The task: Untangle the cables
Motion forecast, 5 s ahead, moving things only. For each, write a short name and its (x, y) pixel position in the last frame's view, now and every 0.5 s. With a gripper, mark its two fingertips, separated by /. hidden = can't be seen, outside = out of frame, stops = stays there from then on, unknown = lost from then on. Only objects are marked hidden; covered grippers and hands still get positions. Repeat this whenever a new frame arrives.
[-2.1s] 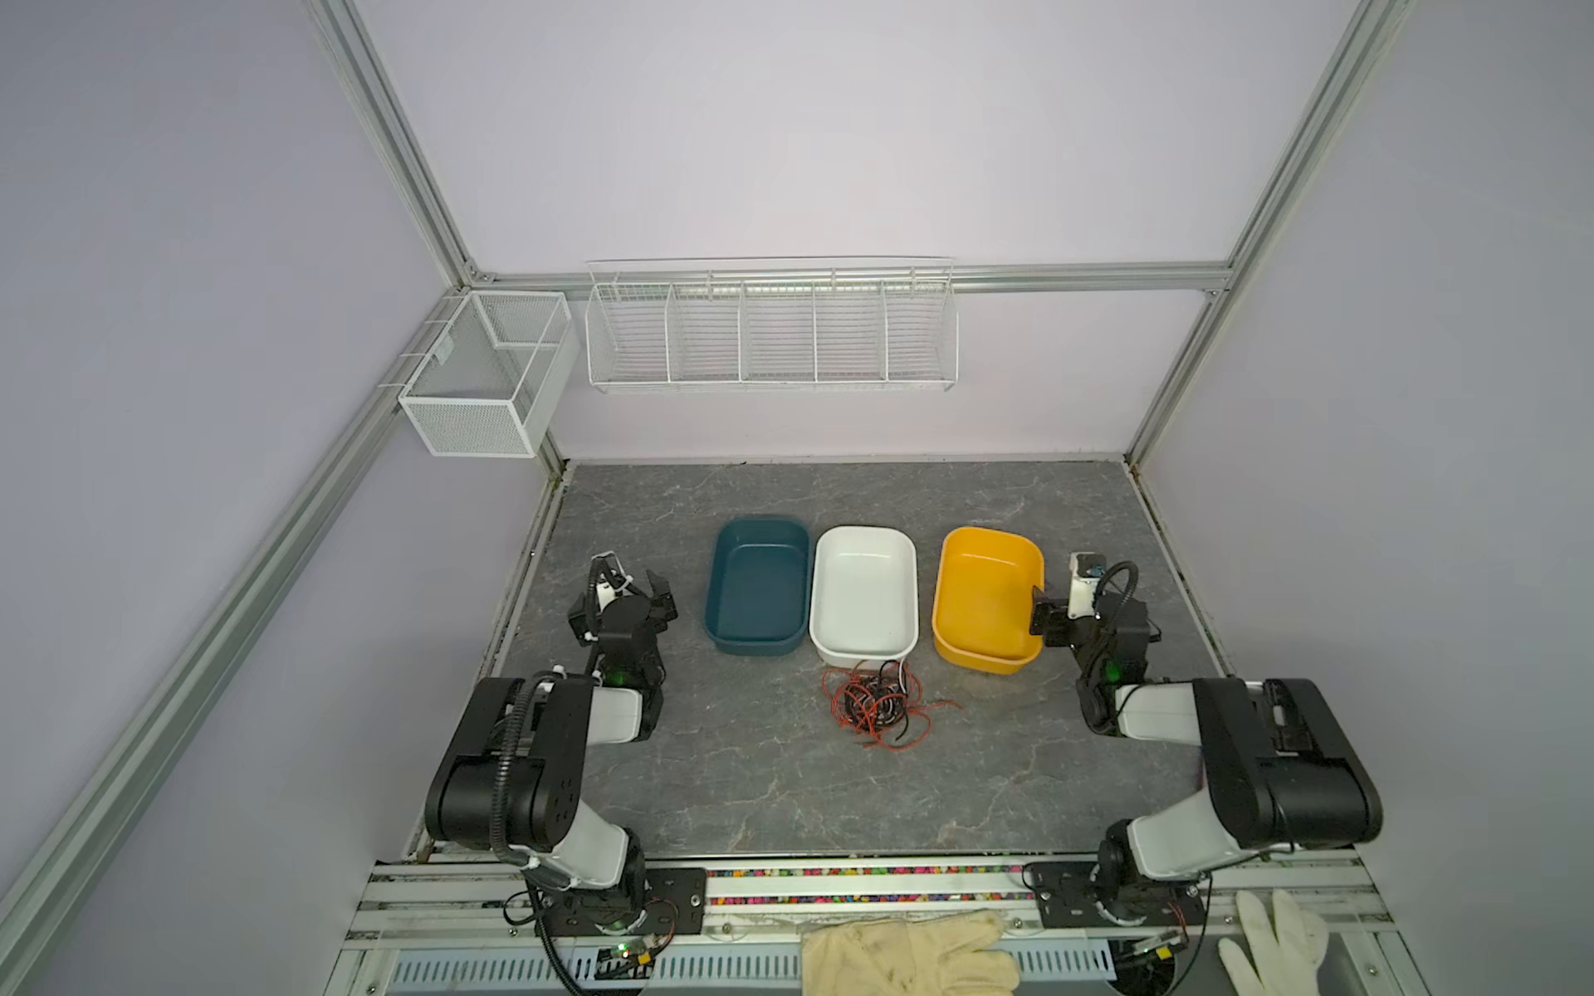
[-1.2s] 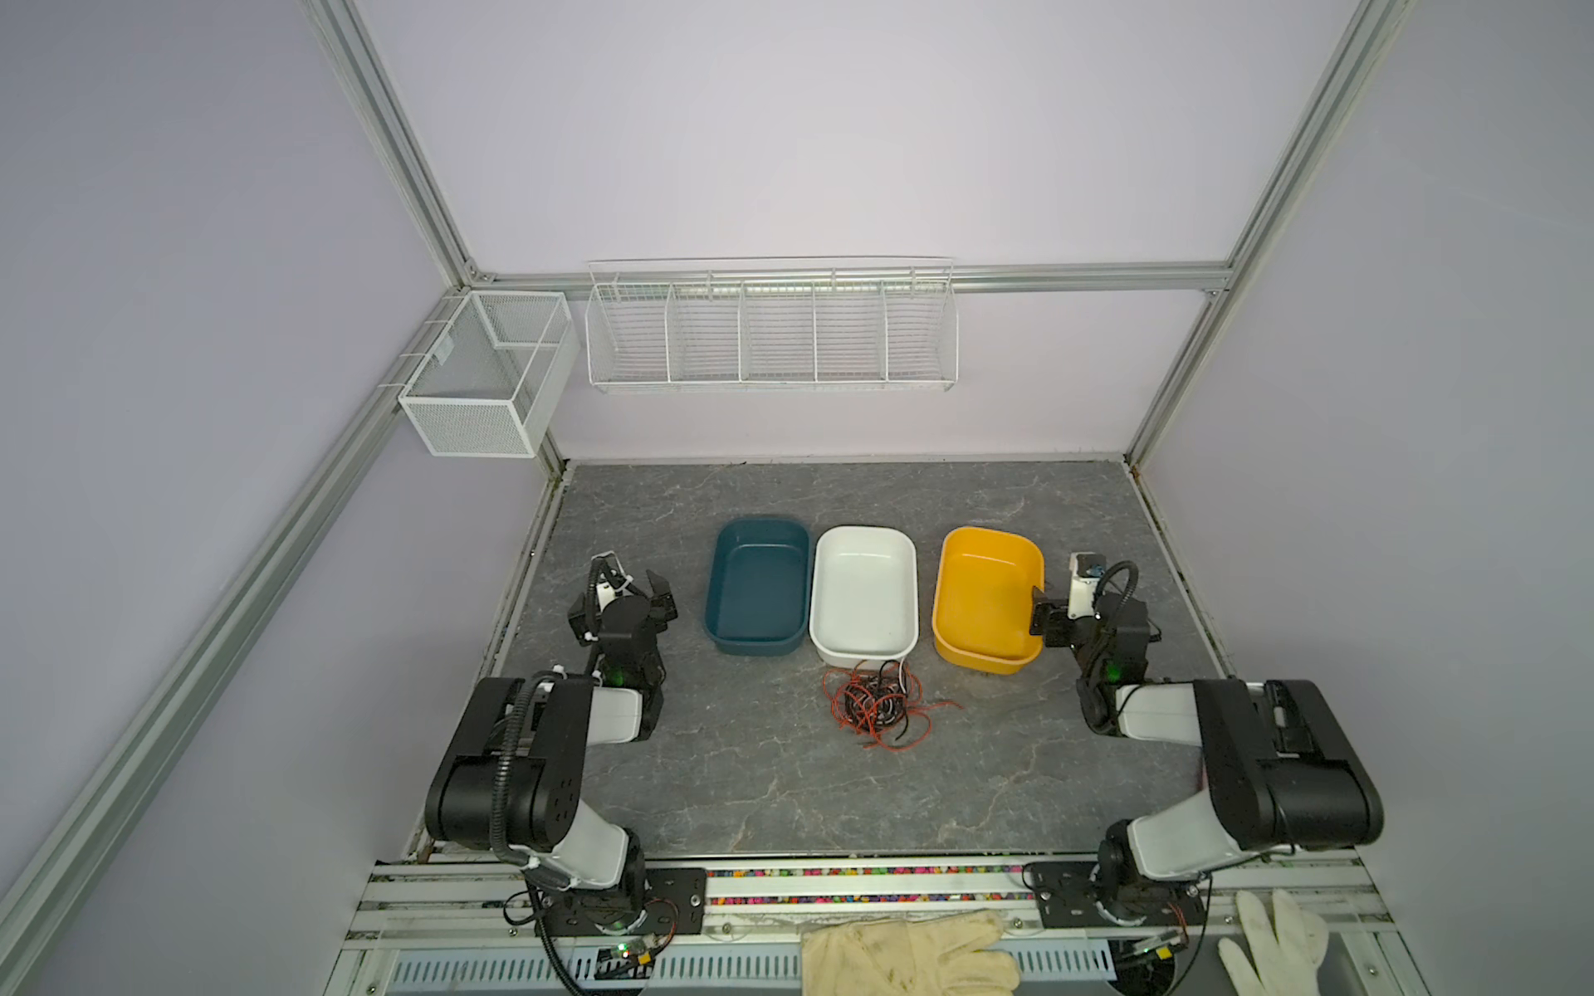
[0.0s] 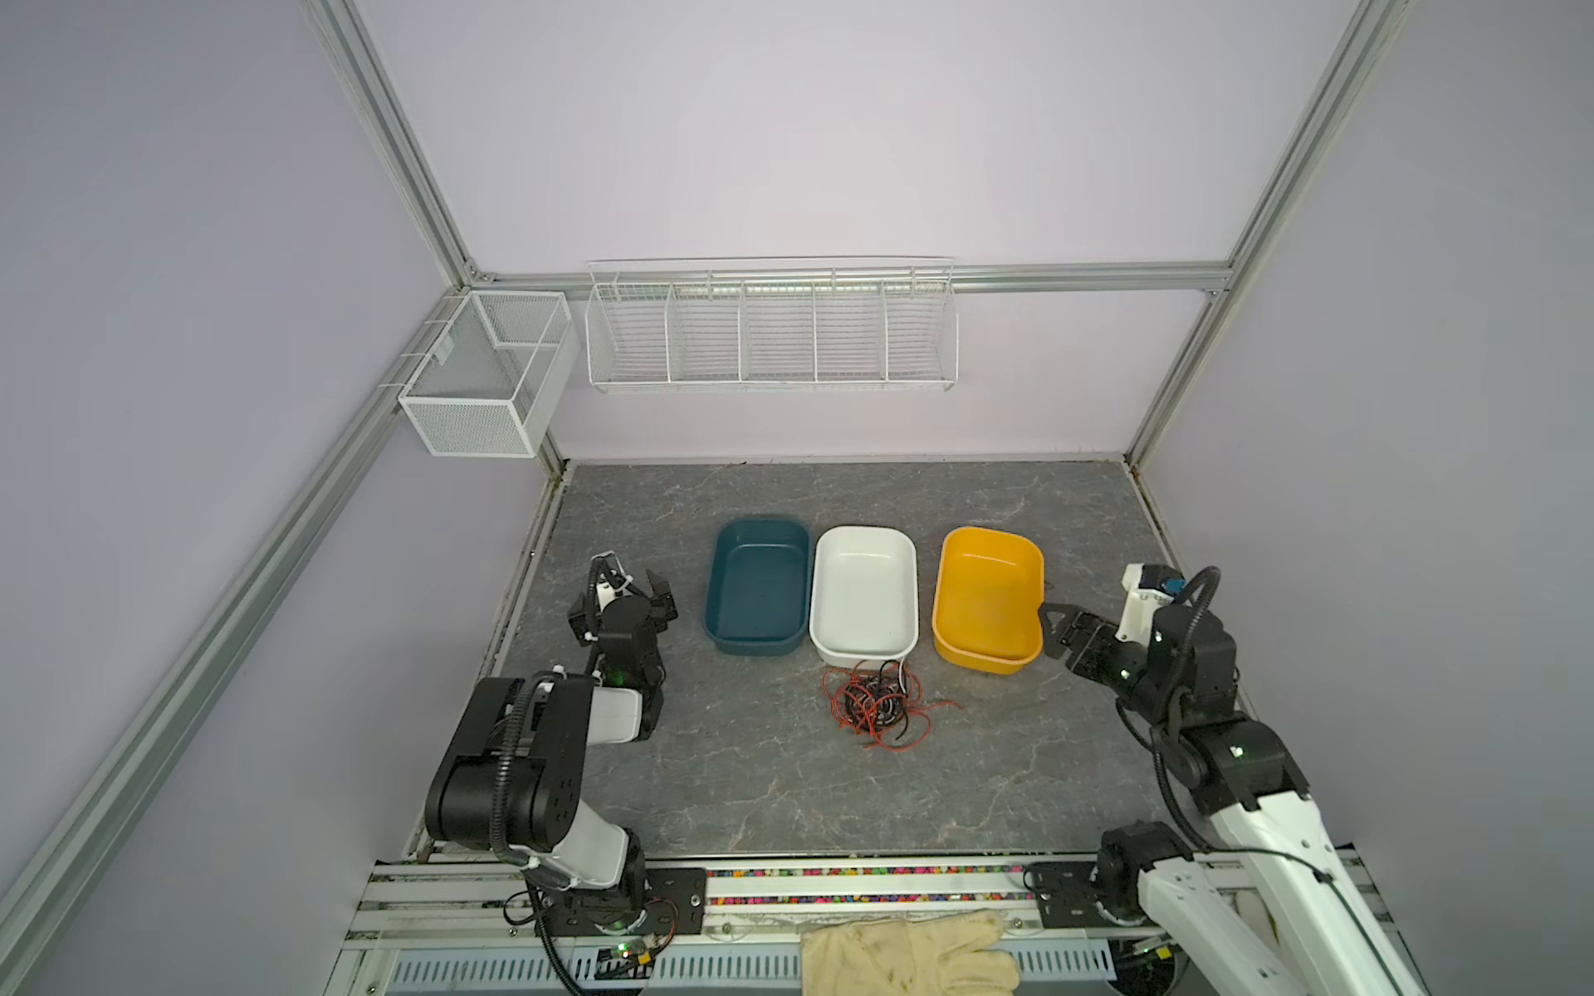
red cable: (887, 710) (887, 710) (884, 710) (877, 711) (874, 712) (874, 712) (869, 715) (861, 716) (857, 725) (857, 736) (860, 741)
left gripper: (600, 575)/(653, 570) (616, 539)/(658, 562) (662, 529)/(687, 578) (726, 595)/(739, 634) (761, 637)/(770, 673) (770, 667)/(777, 700) (790, 672)/(797, 705) (801, 684)/(810, 714) (807, 694)/(817, 724) (818, 704)/(826, 735) (819, 713)/(827, 743)
right gripper: (1041, 605)/(1051, 652) (1017, 665)/(1034, 710) (965, 706)/(991, 746) (903, 705)/(924, 745) (876, 689)/(886, 734) (869, 687)/(879, 732) (867, 690)/(877, 735) (868, 709)/(884, 750) (864, 727)/(885, 767) (864, 737)/(890, 778) (869, 743)/(893, 782)

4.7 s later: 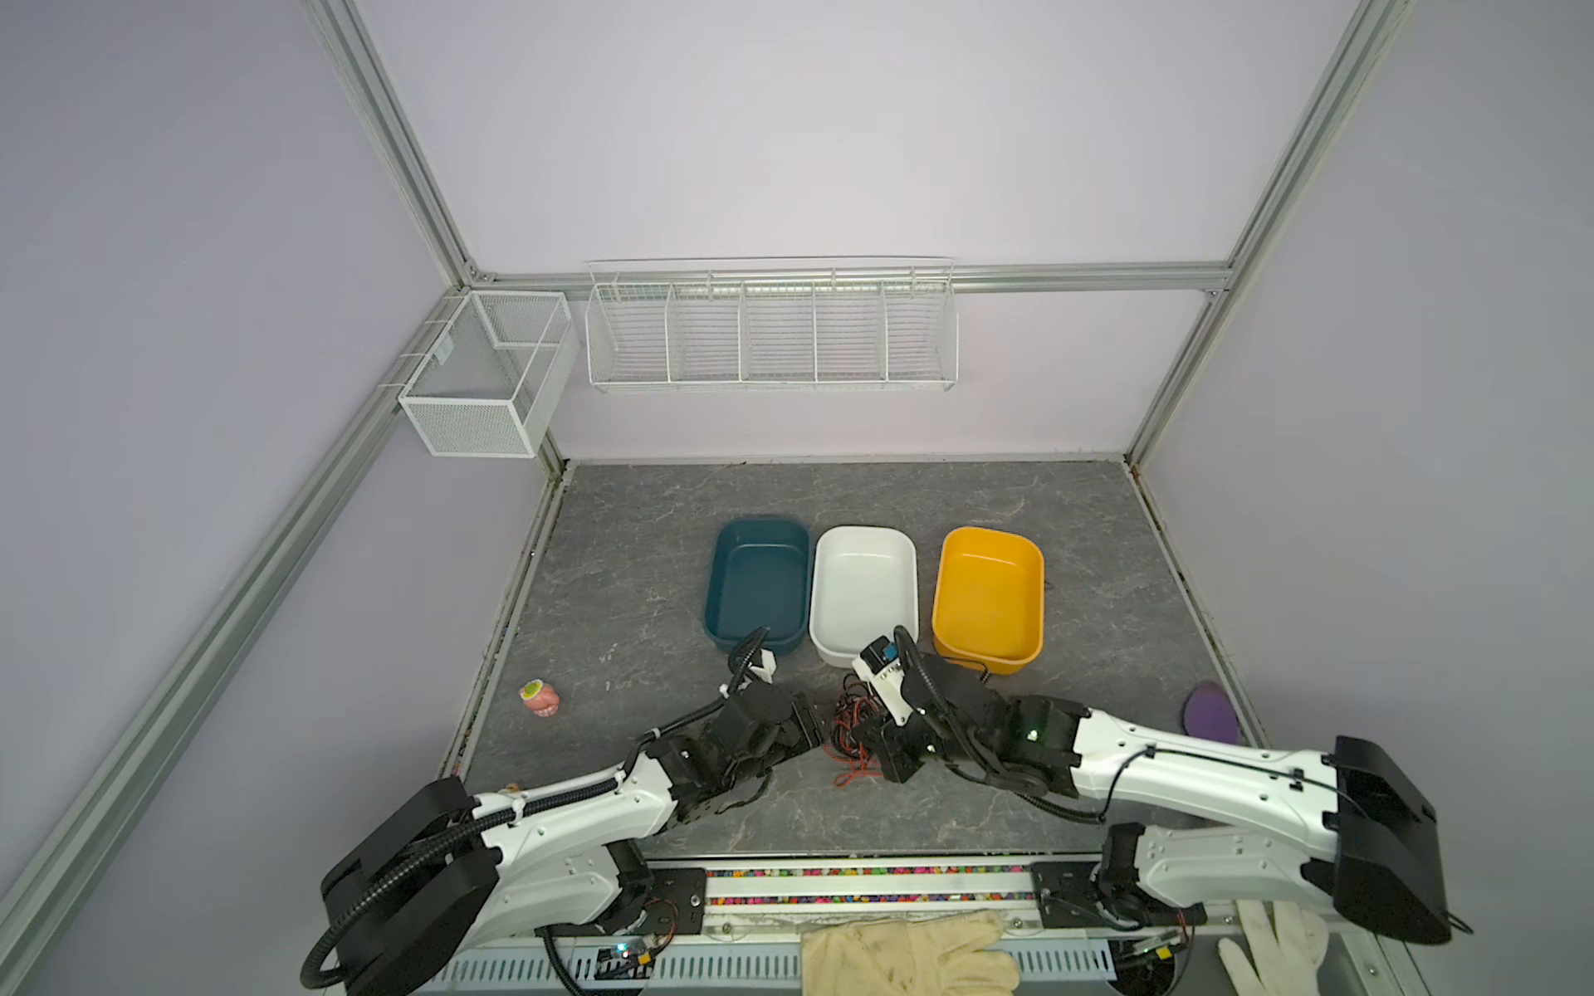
red cable: (852, 725) (857, 727) (859, 731) (861, 732) (860, 731) (859, 730) (858, 730) (857, 725) (855, 714) (838, 710) (819, 678)
black cable: (859, 720) (864, 725) (870, 726) (875, 729) (871, 731) (866, 733) (863, 734) (865, 730) (891, 717) (921, 719) (925, 727)
red cable: (857, 740) (862, 742) (865, 744) (870, 745) (869, 745) (866, 745) (865, 745) (864, 741) (876, 732) (893, 732) (897, 732)
black cable: (857, 727) (862, 730) (867, 733) (872, 736) (867, 739) (861, 740) (858, 740) (860, 736) (886, 725) (912, 722) (918, 731)
white cable: hidden hidden hidden (877, 732) (871, 734) (866, 735) (863, 735) (865, 731) (893, 720) (921, 719) (928, 725)
left gripper: (814, 707)/(824, 740) (822, 717)/(829, 745) (833, 719)/(838, 745) (838, 720)/(843, 743) (833, 720)/(838, 742) (828, 719)/(833, 741) (826, 718)/(831, 740) (823, 717)/(826, 738) (812, 721)/(812, 735) (786, 694)/(786, 707) (770, 662)/(771, 674)
right gripper: (864, 737)/(892, 779) (872, 747)/(894, 784) (877, 754)/(899, 791) (884, 755)/(909, 791) (894, 747)/(917, 782) (894, 736)/(912, 770) (890, 727)/(902, 760) (890, 719)/(902, 751) (925, 709)/(936, 740) (962, 719)/(970, 747) (963, 729)/(971, 757)

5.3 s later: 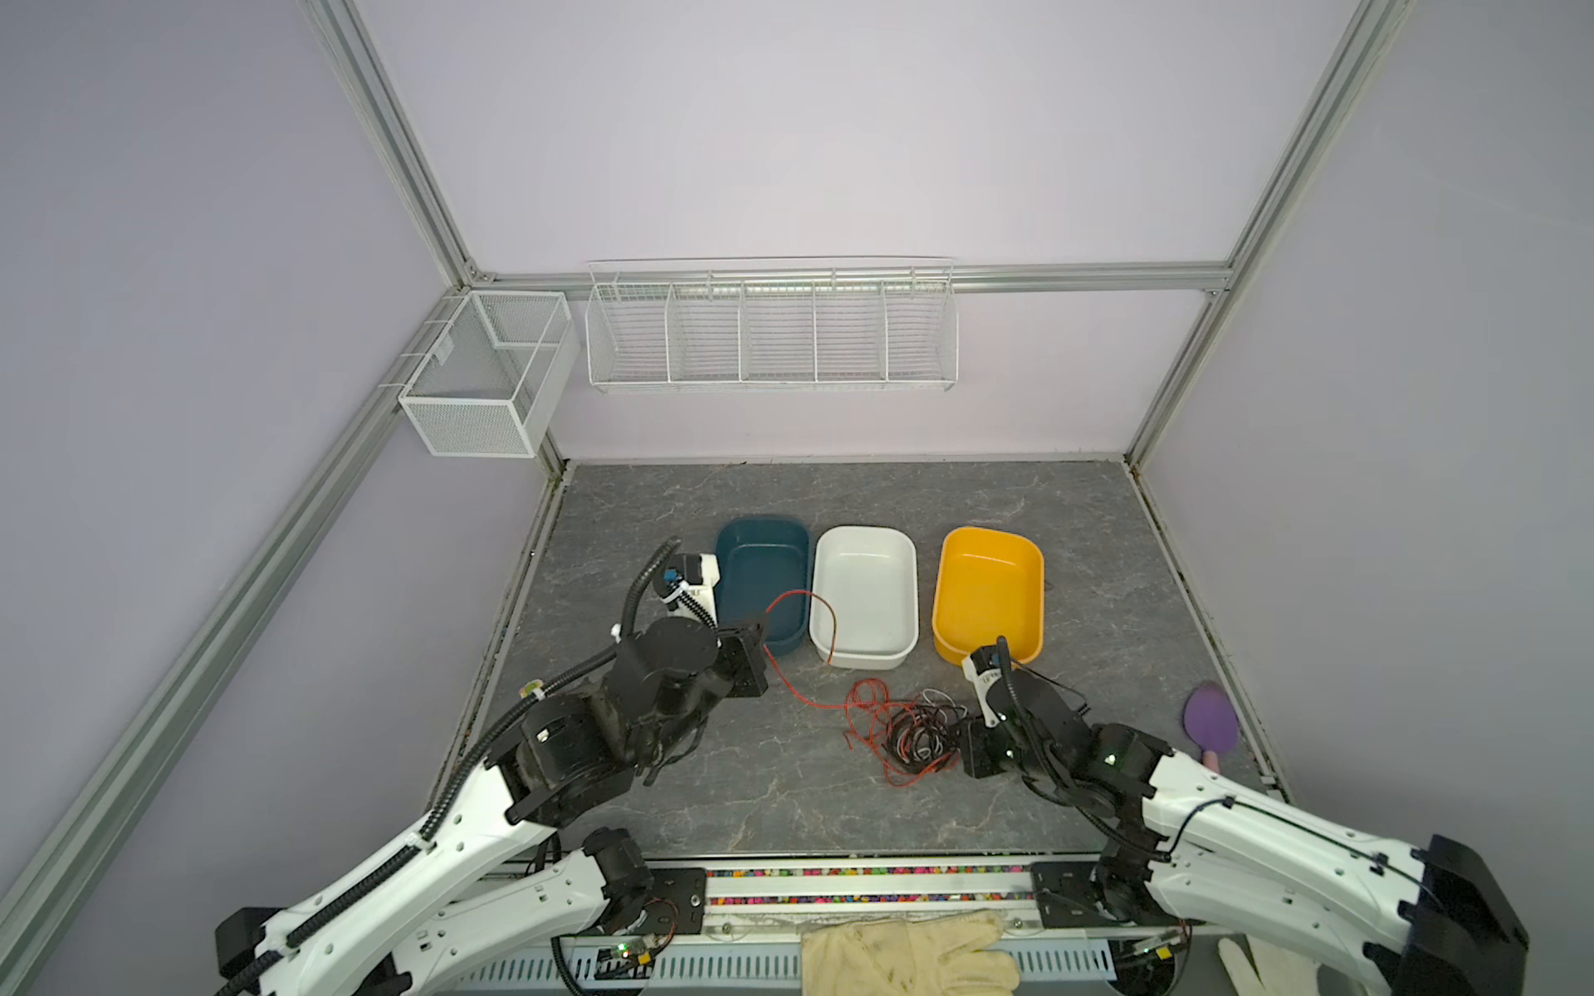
red cable: (807, 655) (773, 581) (767, 541) (787, 539) (854, 524) (928, 535) (1001, 545) (993, 581) (983, 600) (979, 618) (979, 618)
left gripper: (762, 642)/(765, 655) (727, 563)/(729, 578) (724, 513)/(726, 529) (755, 495)/(755, 512) (821, 462)/(818, 477) (903, 474)/(901, 488) (986, 486)/(984, 498) (989, 525)/(982, 538) (988, 548)/(976, 561) (987, 533)/(965, 554) (918, 558)/(897, 589)
right gripper: (959, 735)/(966, 762) (950, 739)/(958, 766) (947, 734)/(957, 765) (947, 718)/(964, 756) (1008, 685)/(1029, 743) (1057, 683)/(1071, 747) (1106, 682)/(1113, 752) (1100, 683)/(1108, 755) (1098, 685)/(1108, 757) (1089, 686)/(1100, 757) (1018, 700)/(1036, 762)

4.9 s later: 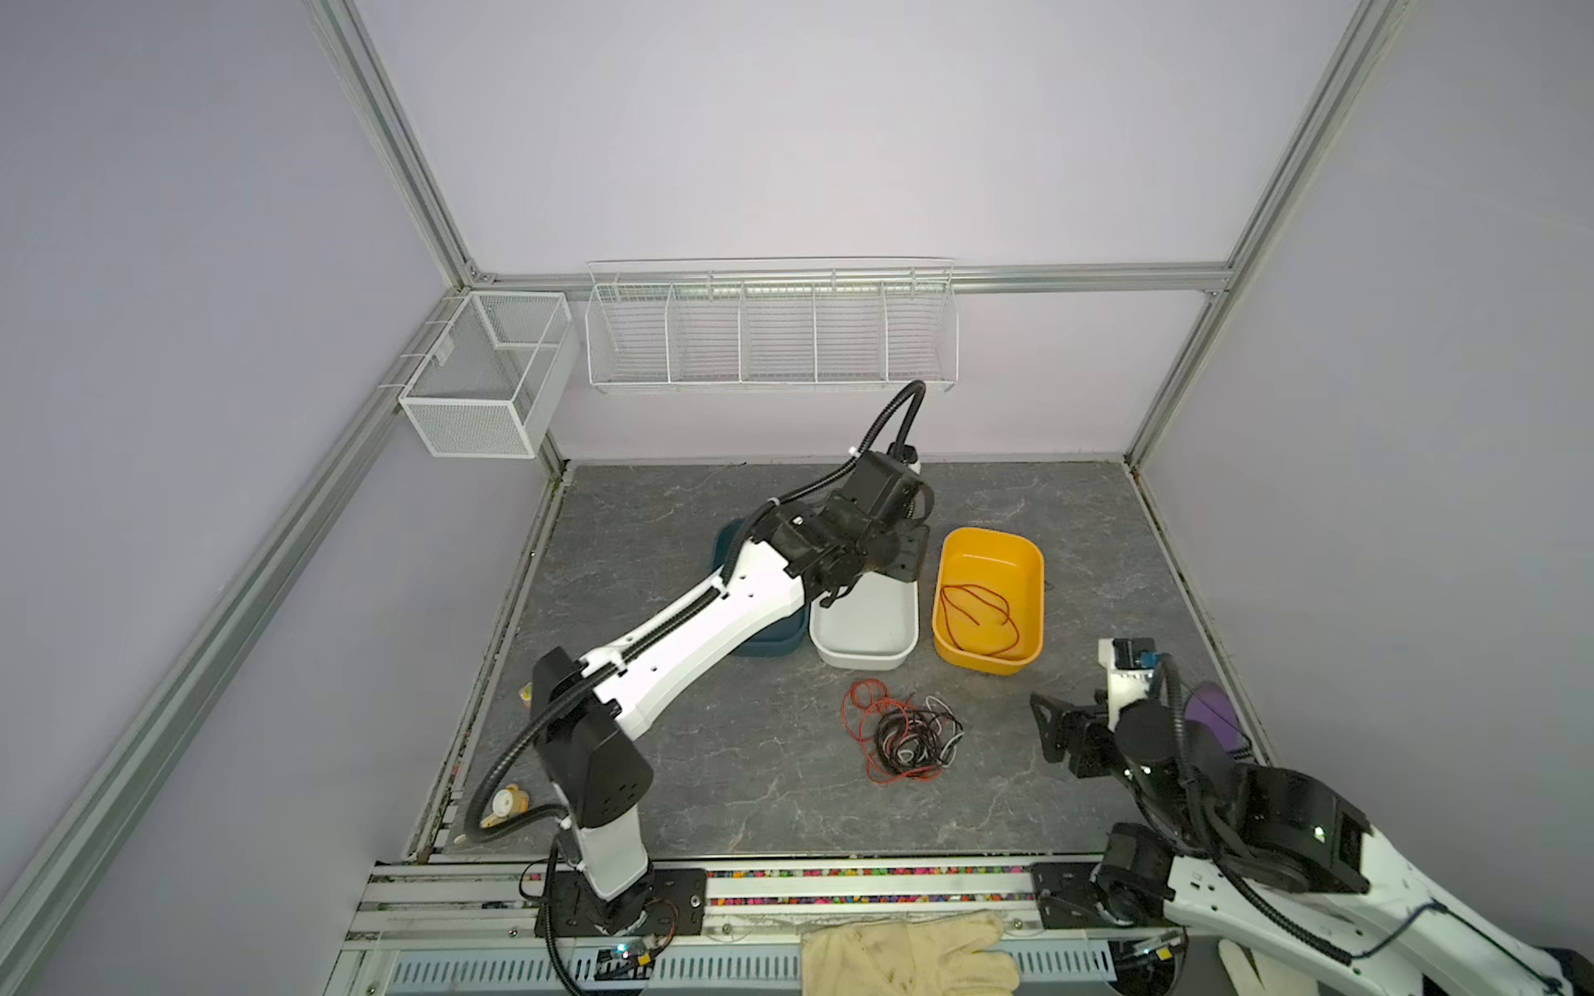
black cable: (917, 737) (915, 737) (909, 737) (909, 737) (908, 737) (904, 736) (899, 726) (899, 716) (903, 700) (906, 684) (923, 656)
red cable: (894, 732) (894, 732) (894, 732) (894, 732) (894, 732) (894, 732) (889, 732) (886, 729) (875, 721) (863, 713) (845, 708)
black cable: (909, 740) (908, 740) (904, 740) (904, 740) (903, 740) (899, 739) (894, 735) (889, 735) (881, 735) (873, 735) (854, 744)
white cable: (927, 732) (925, 733) (918, 735) (917, 735) (915, 735) (911, 734) (901, 732) (896, 727) (894, 722) (892, 718) (876, 720)
left gripper: (929, 548)/(909, 578) (859, 600)/(838, 635) (837, 582)/(819, 627) (835, 577)/(818, 629) (845, 612)/(826, 659) (856, 692)/(843, 729) (876, 727)/(868, 759) (895, 755)/(886, 785) (877, 763)/(869, 789) (859, 771)/(852, 794) (829, 772)/(824, 795)
right gripper: (1031, 695)/(1049, 759) (951, 720)/(968, 769) (921, 716)/(936, 761) (915, 720)/(927, 764) (917, 719)/(929, 763) (916, 714)/(928, 758) (909, 709)/(919, 743) (908, 698)/(915, 720) (923, 674)/(930, 691) (939, 651)/(945, 661) (976, 617)/(981, 627)

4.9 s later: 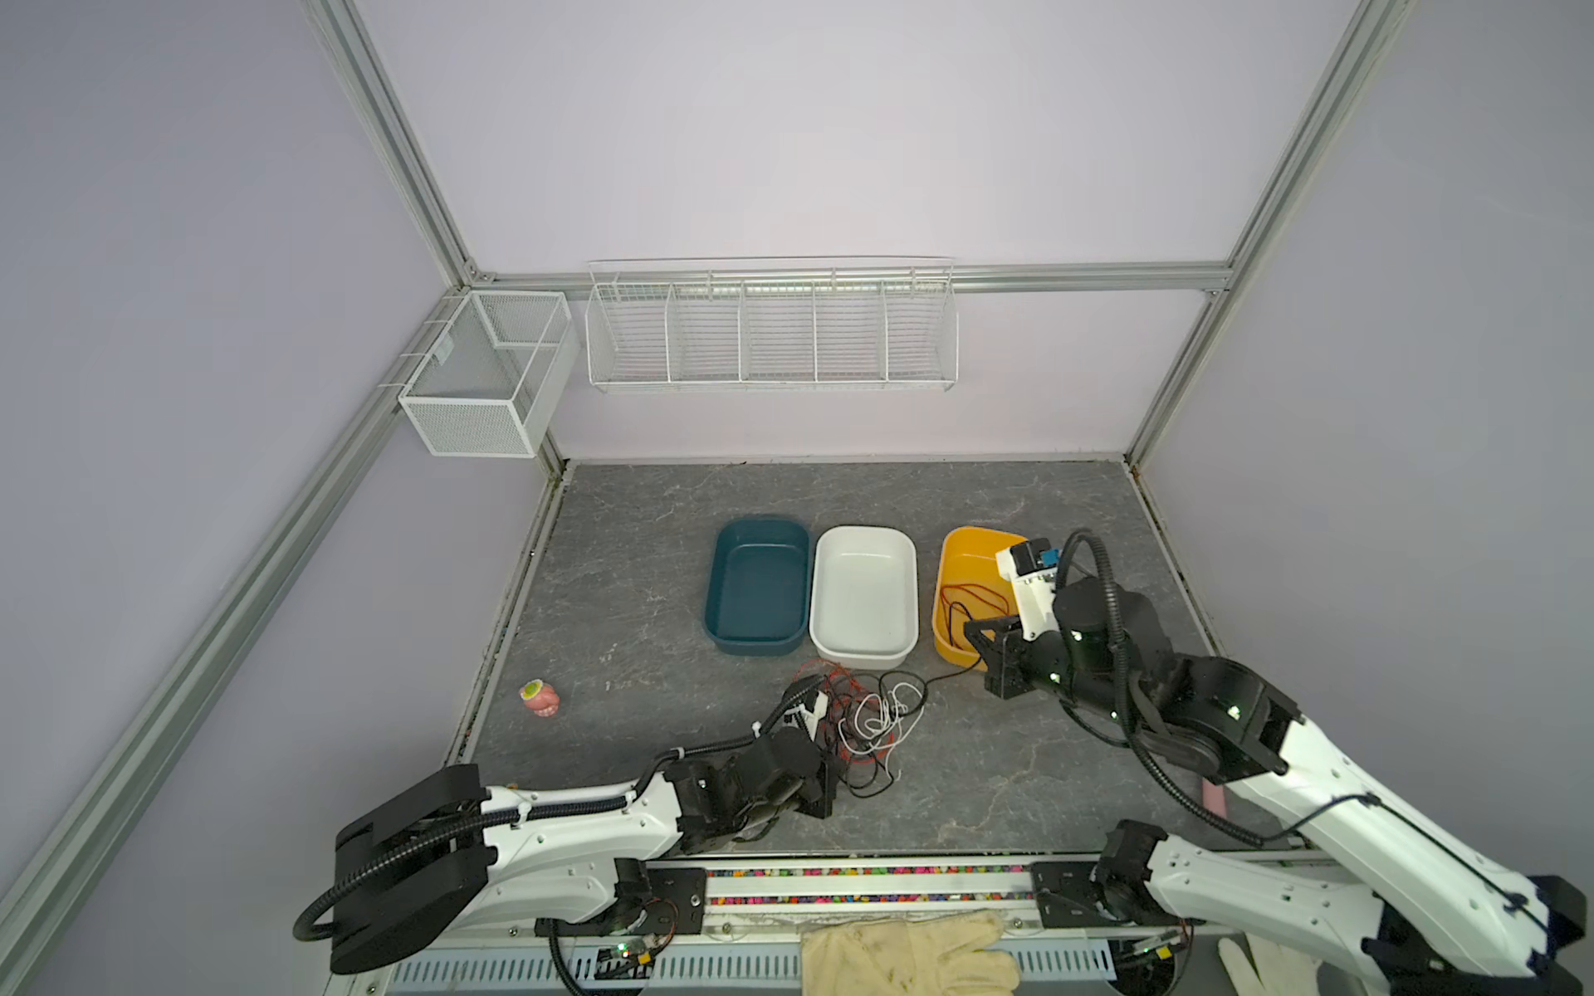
black cable: (917, 662) (941, 637) (981, 620) (995, 604) (1010, 588) (967, 556) (896, 555) (861, 583) (855, 606) (864, 616) (867, 612)
black cable: (859, 745) (839, 742) (829, 762) (825, 757) (821, 752) (833, 745) (853, 745) stops
white cable: (879, 717) (867, 730) (842, 745) (837, 740) (832, 736) (843, 737) (868, 739) stops
left gripper: (834, 774)/(829, 797) (814, 767)/(809, 789) (804, 767)/(800, 789) (801, 764)/(797, 786) (798, 761)/(793, 783) (808, 759)/(803, 782) (826, 752)/(821, 775) (825, 752)/(820, 774) (824, 754)/(819, 776) (828, 754)/(823, 777) (839, 739)/(830, 767)
right gripper: (964, 625)/(969, 635) (1011, 595)/(1016, 605) (1066, 568)/(1071, 578) (1057, 554)/(1062, 565) (1048, 539)/(1053, 551) (988, 515)/(993, 528) (911, 511)/(917, 523) (867, 534)/(872, 546) (860, 562)/(867, 574) (859, 574)/(871, 592) (873, 605)/(890, 633)

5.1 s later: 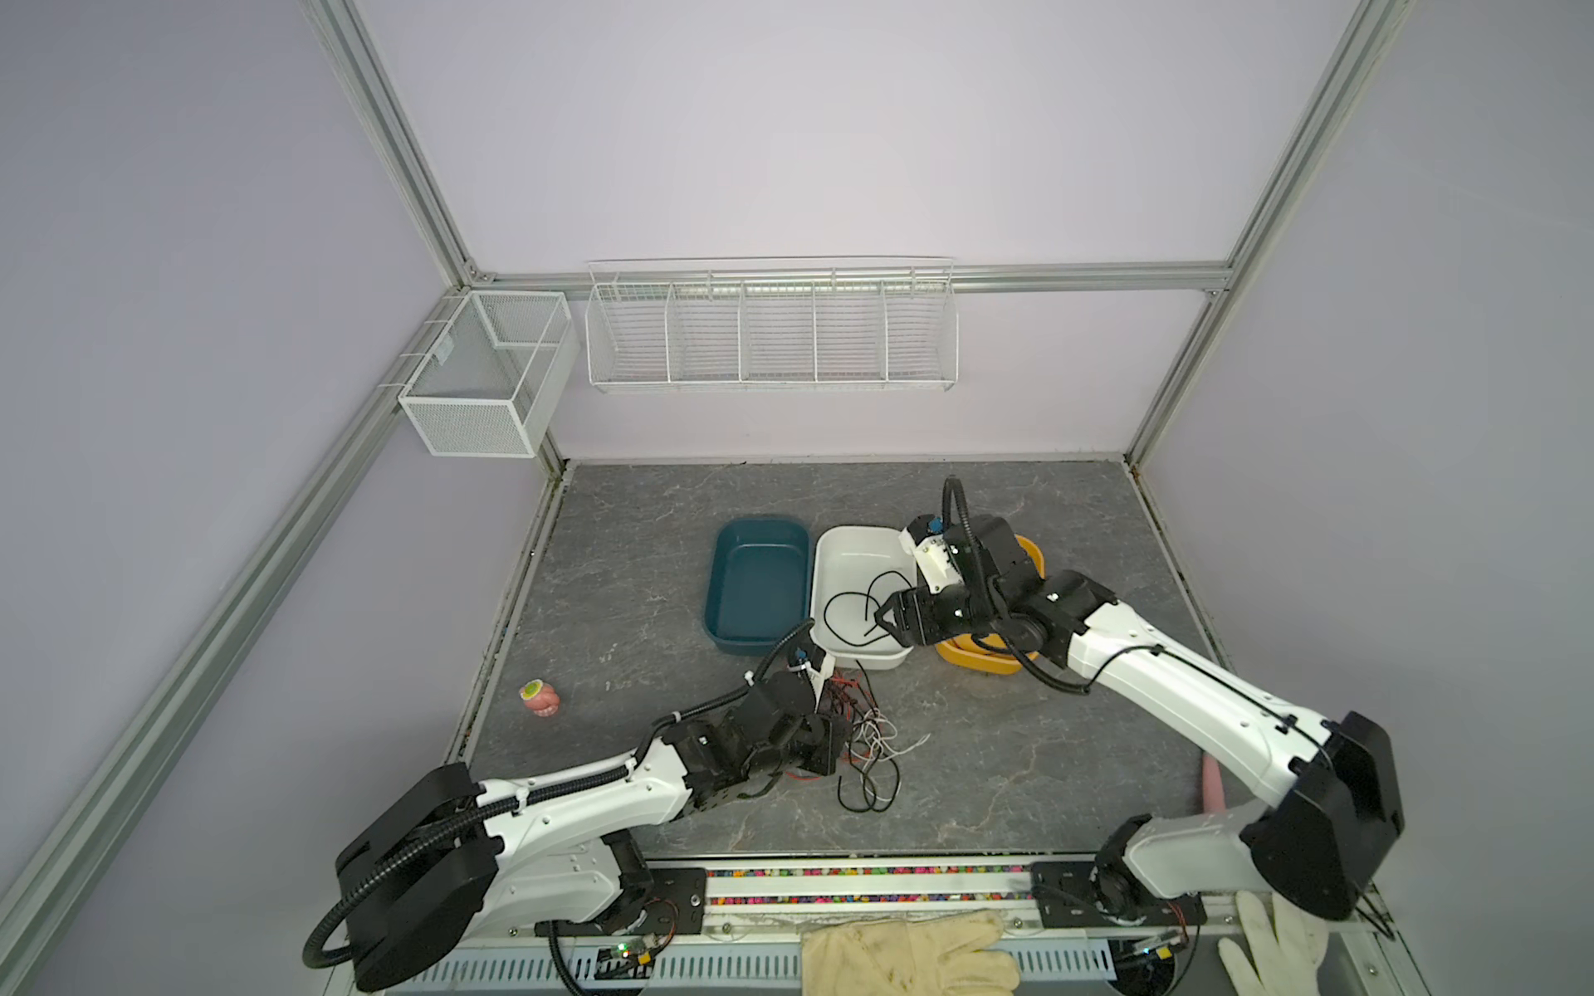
left gripper: (842, 735)/(832, 764) (835, 733)/(825, 769) (824, 727)/(814, 769) (807, 745)/(797, 784) (817, 752)/(807, 789) (823, 749)/(813, 786) (829, 750)/(819, 785) (829, 755)/(819, 787) (830, 762)/(820, 790) stops
right gripper: (877, 613)/(894, 642) (879, 665)/(898, 696) (879, 707)/(902, 740) (864, 725)/(889, 754) (862, 712)/(884, 745) (863, 715)/(886, 747) (858, 713)/(882, 747) (854, 704)/(875, 736) (865, 699)/(879, 724) (883, 682)/(892, 694) (897, 660)/(904, 672)

